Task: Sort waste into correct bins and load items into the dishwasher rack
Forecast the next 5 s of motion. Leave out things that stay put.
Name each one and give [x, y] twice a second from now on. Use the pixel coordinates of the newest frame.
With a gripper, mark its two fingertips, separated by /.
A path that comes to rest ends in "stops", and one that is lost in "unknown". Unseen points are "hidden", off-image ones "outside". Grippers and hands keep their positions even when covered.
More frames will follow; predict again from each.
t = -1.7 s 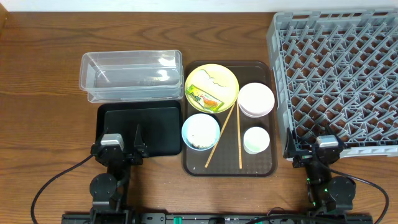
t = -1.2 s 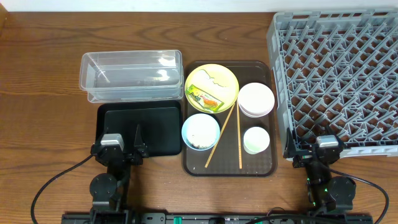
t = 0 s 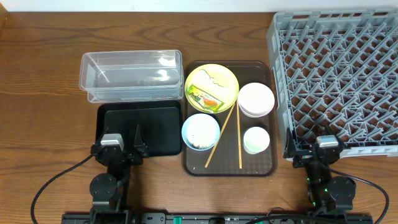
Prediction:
robot's left gripper: [112, 126]/[142, 126] [114, 133]/[142, 130] [109, 126]/[140, 122] [135, 85]/[163, 83] [193, 62]/[218, 65] [208, 73]/[228, 73] [205, 79]/[223, 78] [211, 81]/[215, 81] [209, 70]/[210, 69] [151, 69]/[166, 61] [188, 84]/[204, 81]
robot's right gripper: [289, 129]/[323, 125] [291, 130]/[324, 128] [291, 119]/[324, 120] [290, 114]/[323, 116] stops

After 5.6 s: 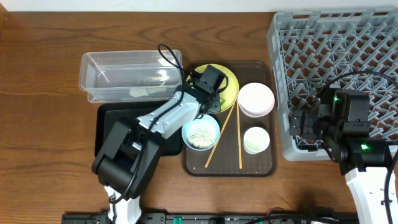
green and orange snack wrapper: hidden hidden [206, 97] [185, 88] [165, 79] [159, 77] stops
light blue bowl: [201, 132] [201, 132] [201, 132] [201, 132] [201, 132] [201, 132] [201, 132] [201, 130] [197, 125] [177, 126] [161, 128]
leftover rice: [201, 134] [201, 134] [201, 134] [201, 134] [201, 134] [201, 134] [201, 134] [201, 133] [197, 128] [175, 129] [154, 134]
robot's left gripper: [203, 104]/[218, 103] [210, 101]/[213, 101] [206, 93]/[207, 93] [169, 67]/[170, 67] [143, 72]/[155, 66] [200, 106]/[213, 108] [219, 134]/[227, 137] [222, 136]/[224, 136] [222, 133]/[223, 133] [194, 118]/[195, 118] [170, 121]/[170, 120]

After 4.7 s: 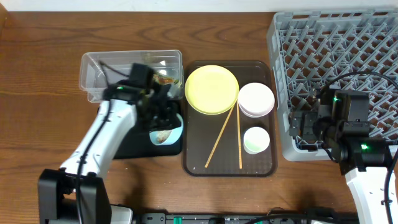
light blue bowl: [166, 129] [158, 128] [153, 126] [152, 123] [151, 120] [158, 118] [179, 119] [199, 128] [206, 129] stops
leftover rice: [163, 132] [148, 136] [143, 140] stops
white cup: [256, 140] [256, 140] [256, 140] [256, 140] [256, 140] [256, 140] [256, 140] [256, 140] [256, 140] [256, 140] [249, 144]
wooden chopstick: [220, 135] [220, 135] [220, 135] [220, 135] [220, 135] [220, 135] [220, 135] [222, 136] [229, 139] stops
robot's left gripper: [182, 123]/[183, 123] [159, 119]/[159, 118] [147, 111]/[147, 111] [144, 103]/[143, 103] [143, 102]/[143, 102] [144, 101]/[144, 101] [193, 110]/[194, 110] [223, 132]/[224, 132] [224, 124]/[234, 129] [243, 132]/[252, 139] [244, 143]/[245, 144]

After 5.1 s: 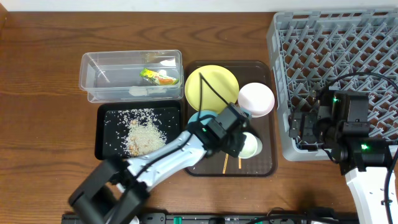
white cup: [248, 145] [233, 99] [234, 94] [238, 102] [248, 102] [275, 95] [333, 99] [343, 112] [336, 119] [339, 116] hidden
robot's left gripper: [242, 141]/[243, 142] [217, 85]/[217, 85] [231, 105]/[231, 105] [232, 110]/[232, 110] [231, 111]/[234, 108] [196, 114]/[211, 113] [159, 109]/[179, 109] [156, 109]/[177, 109] [152, 114]/[177, 114] [135, 123]/[161, 120] [135, 123]/[161, 119]
robot's right gripper: [290, 117]/[323, 119] [264, 110]/[288, 103] [241, 118]/[248, 97] [243, 118]/[243, 98] [242, 113]/[245, 98] [267, 102]/[280, 97] [337, 96]/[358, 101] [339, 110]/[358, 116] [324, 109]/[353, 120] [298, 77]/[324, 80] [249, 84]/[273, 79]

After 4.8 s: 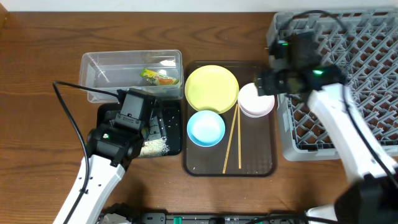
pale pink bowl: [256, 100] [256, 100] [251, 104] [249, 105] [264, 73] [285, 27] [325, 9] [309, 25] [296, 40] [292, 49] [291, 50]
wooden chopstick: [239, 134] [239, 134] [233, 135] [229, 136] stops
robot's left gripper: [135, 123]/[161, 119] [135, 123]/[161, 119] [134, 123]/[160, 119] [134, 123]/[160, 119] [134, 123]/[160, 119] [134, 123]/[161, 119] [134, 123]/[161, 119] [134, 123]/[161, 119] [134, 123]/[161, 119] [122, 130]/[149, 123] [113, 132]/[139, 122]
robot's right gripper: [255, 82]/[280, 78] [249, 95]/[271, 90] [260, 109]/[270, 108] [265, 108]/[265, 108] [279, 68]/[279, 68] [330, 7]/[330, 7] [337, 15]/[337, 15] [317, 34]/[317, 34] [297, 55]/[303, 55] [243, 81]/[260, 77] [218, 126]/[224, 125]

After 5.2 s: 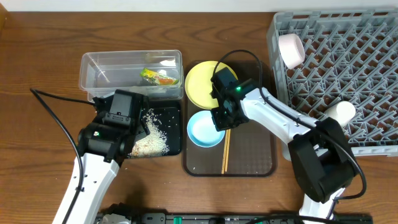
light blue bowl: [206, 129] [264, 64] [336, 13] [354, 18] [337, 33] [321, 49] stops
yellow plate: [211, 85] [211, 85] [211, 85] [211, 85] [211, 85] [211, 85] [211, 85] [211, 85] [213, 83] [243, 79] [311, 76]
robot's right gripper: [222, 125]/[222, 125] [292, 47]/[292, 47] [371, 2]/[371, 2] [367, 23]/[367, 23] [349, 36]/[349, 36] [316, 61]/[330, 60] [248, 76]/[263, 73] [230, 87]/[243, 87] [235, 87]/[235, 87] [274, 58]/[274, 58] [360, 59]/[360, 59]

